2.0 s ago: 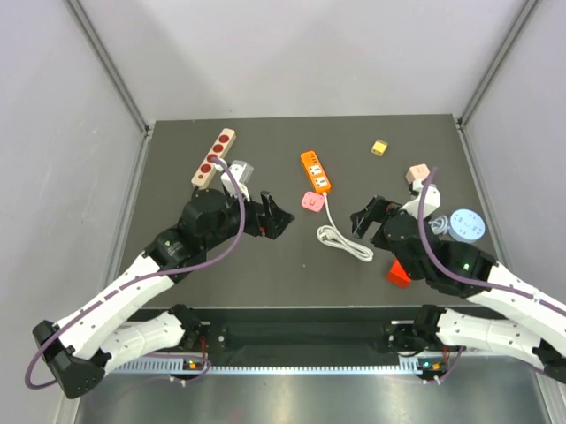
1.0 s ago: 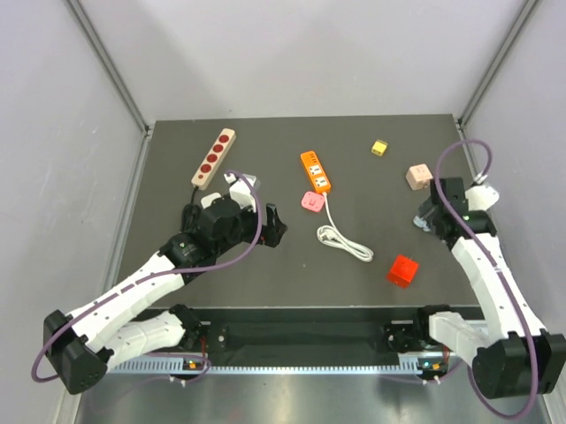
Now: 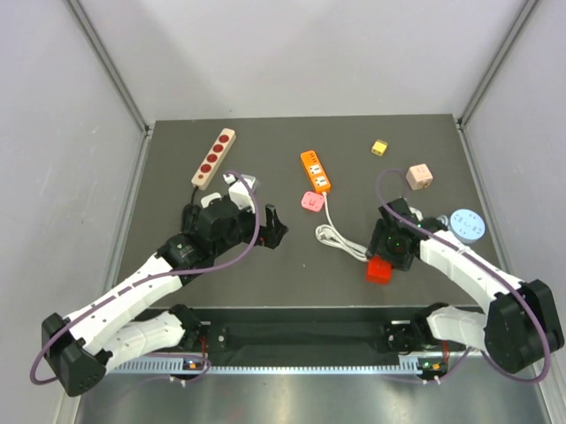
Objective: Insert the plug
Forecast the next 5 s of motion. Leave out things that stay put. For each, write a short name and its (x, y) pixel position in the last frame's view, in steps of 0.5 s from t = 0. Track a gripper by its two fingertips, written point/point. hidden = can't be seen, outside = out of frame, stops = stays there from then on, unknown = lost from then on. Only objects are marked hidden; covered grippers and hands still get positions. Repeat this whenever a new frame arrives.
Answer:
red cube plug: (379, 269) (361, 268) (363, 269) (365, 271) (367, 272) (366, 275) (346, 232) (340, 205) (338, 203) (338, 202) (345, 199)
robot's left gripper: (260, 220)/(287, 228) (271, 225)/(295, 230) (298, 241)/(322, 244) (345, 255)/(374, 264) (355, 258)/(384, 268) (359, 267)/(379, 273) (336, 228)/(348, 215) (338, 212)/(338, 192) (334, 212)/(333, 192) (332, 212)/(331, 191) (335, 214)/(339, 189)
robot's right gripper: (369, 257)/(390, 265) (350, 252)/(371, 258) (385, 228)/(409, 240) (424, 186)/(451, 207) (434, 185)/(462, 205) (418, 192)/(446, 209) (392, 201)/(417, 214) (329, 213)/(358, 214) (327, 202)/(348, 203) (325, 203)/(346, 204) (335, 199)/(356, 199)

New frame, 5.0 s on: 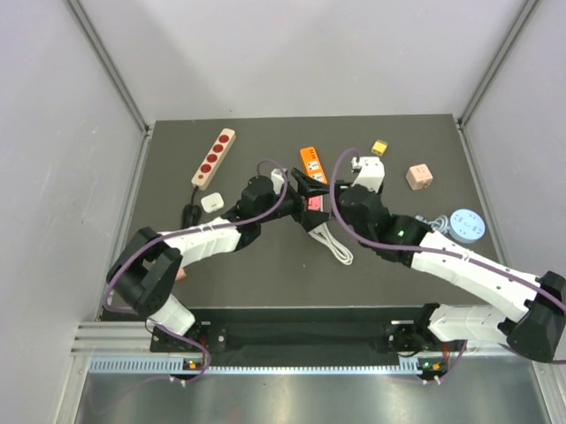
red cube plug: (345, 199) (336, 163) (313, 156) (314, 156) (315, 155) (313, 155) (311, 151) (317, 162) (329, 190) (321, 213) (307, 226)
robot's left gripper: (333, 213)/(336, 188) (278, 208)/(291, 189) (245, 205)/(269, 199) (232, 216)/(258, 212) (230, 215)/(256, 211) (230, 215)/(256, 211) (229, 215)/(255, 211) (228, 214)/(255, 211) (227, 214)/(253, 210) (253, 222)/(274, 214) (283, 218)/(295, 205)
robot's right gripper: (336, 198)/(357, 198) (321, 156)/(341, 151) (305, 159)/(320, 152) (308, 157)/(323, 152) (308, 160)/(323, 155) (306, 159)/(322, 153) (303, 157)/(318, 151) (304, 158)/(319, 153) (333, 208)/(348, 202) (333, 216)/(350, 209) (307, 243)/(321, 232)

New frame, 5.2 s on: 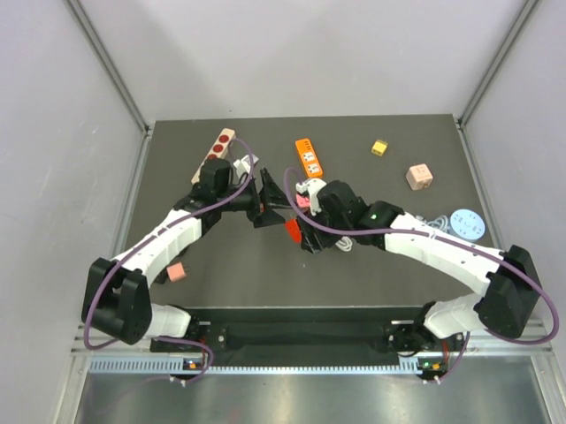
red cube plug: (300, 229) (299, 225) (299, 221) (298, 216) (294, 208) (291, 207) (291, 205) (292, 204) (296, 197) (303, 174) (309, 152)
robot's left gripper: (286, 220)/(298, 205) (286, 230)/(301, 216) (292, 231)/(300, 218) (294, 225)/(294, 207) (292, 219)/(289, 199) (289, 218)/(285, 199) (289, 215)/(284, 197) (289, 215)/(284, 197) (294, 213)/(287, 187) (283, 229)/(285, 204) (268, 240)/(280, 220)
robot's right gripper: (303, 245)/(318, 234) (301, 242)/(316, 231) (301, 238)/(315, 228) (292, 227)/(312, 217) (287, 214)/(306, 205) (281, 212)/(303, 203) (278, 209)/(302, 201) (284, 212)/(303, 205) (290, 203)/(310, 196) (306, 166)/(324, 158) (303, 159)/(319, 152)

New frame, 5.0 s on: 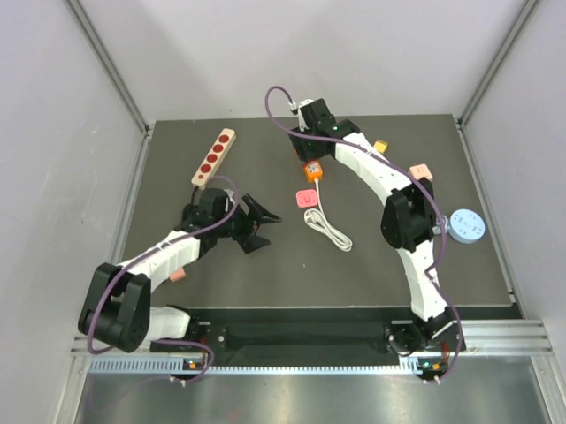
red cube plug: (309, 152) (317, 154) (330, 158) (334, 200) (328, 241) (342, 227) (357, 211) (358, 209) (374, 201) (379, 196) (352, 190)
orange power strip with white cord: (309, 160) (309, 160) (309, 160) (309, 160) (309, 160) (309, 160) (310, 161) (310, 161) (311, 161) (317, 175) (324, 195)
robot's left gripper: (270, 240)/(281, 220) (257, 235)/(273, 218) (261, 224)/(277, 209) (271, 210)/(284, 197) (290, 224)/(308, 214) (310, 225)/(330, 217) (317, 239)/(317, 239) (306, 249)/(324, 242) (322, 241)/(338, 235) (335, 250)/(336, 249) (315, 287)/(341, 281)
robot's right gripper: (303, 159)/(319, 151) (305, 157)/(320, 150) (326, 161)/(342, 157) (330, 215)/(348, 209) (321, 249)/(338, 242) (347, 222)/(368, 218) (354, 219)/(375, 215) (350, 219)/(371, 214) (375, 200)/(397, 197) (371, 205)/(392, 201) (347, 209)/(368, 205)

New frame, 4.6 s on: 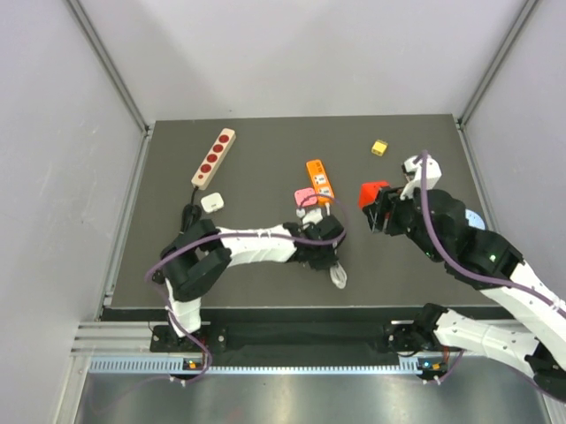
red cube plug: (375, 196) (346, 188) (328, 185) (328, 187) (330, 194) (332, 197) (332, 197) (332, 197) (331, 197) (329, 196) (325, 192)
orange power strip with white cord: (320, 182) (325, 198) (328, 208) (328, 208) (328, 208) (328, 208) (328, 208) (328, 208) (328, 207) (327, 205) (323, 201)
robot's left gripper: (333, 266)/(335, 266) (315, 276)/(341, 270) (246, 236)/(268, 226) (240, 235)/(262, 227) (240, 236)/(262, 228) (240, 236)/(262, 228) (239, 235)/(261, 228) (238, 235)/(261, 227) (239, 233)/(261, 224) stops
robot's right gripper: (367, 206)/(389, 202) (339, 206)/(360, 202) (317, 189)/(335, 184) (320, 196)/(336, 190) (323, 204)/(340, 198) (323, 203)/(340, 197) (323, 203)/(340, 198) (323, 204)/(340, 200) (322, 205)/(339, 201) (319, 208)/(336, 204) (318, 203)/(335, 199)

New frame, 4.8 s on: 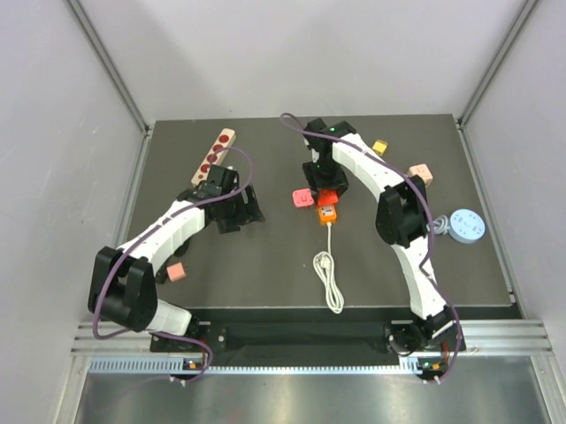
robot's left gripper: (240, 228)/(263, 220) (243, 229)/(265, 220) (243, 229)/(265, 220) (243, 229)/(265, 220) (243, 229)/(265, 220) (242, 227)/(265, 218) (241, 222)/(263, 213) (237, 217)/(260, 208) (235, 211)/(258, 202) (233, 209)/(256, 200) (232, 208)/(255, 199)
robot's right gripper: (318, 204)/(335, 200) (316, 199)/(333, 195) (311, 197)/(331, 192) (310, 188)/(333, 182) (314, 187)/(330, 183) (311, 189)/(327, 184) (309, 189)/(326, 186) (307, 190)/(324, 187) (309, 202)/(332, 196) (314, 184)/(328, 179) (316, 188)/(320, 187)

